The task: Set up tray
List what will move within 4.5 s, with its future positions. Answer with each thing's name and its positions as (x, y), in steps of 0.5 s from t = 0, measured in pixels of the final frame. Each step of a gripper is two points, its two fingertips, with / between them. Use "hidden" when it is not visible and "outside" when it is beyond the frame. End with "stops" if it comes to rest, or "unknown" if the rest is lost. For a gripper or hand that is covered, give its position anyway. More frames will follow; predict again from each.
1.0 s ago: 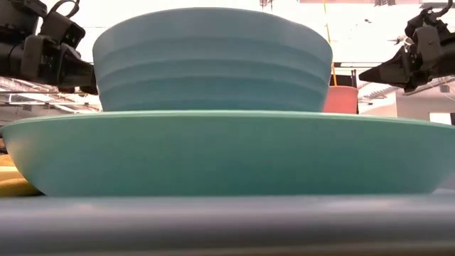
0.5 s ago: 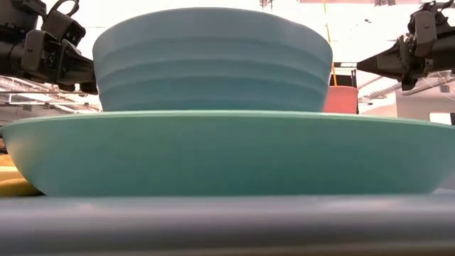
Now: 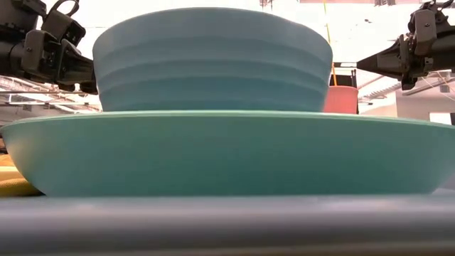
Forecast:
robot's right gripper: (352, 71)/(352, 71) (359, 51)/(359, 51) outside outside outside outside stops

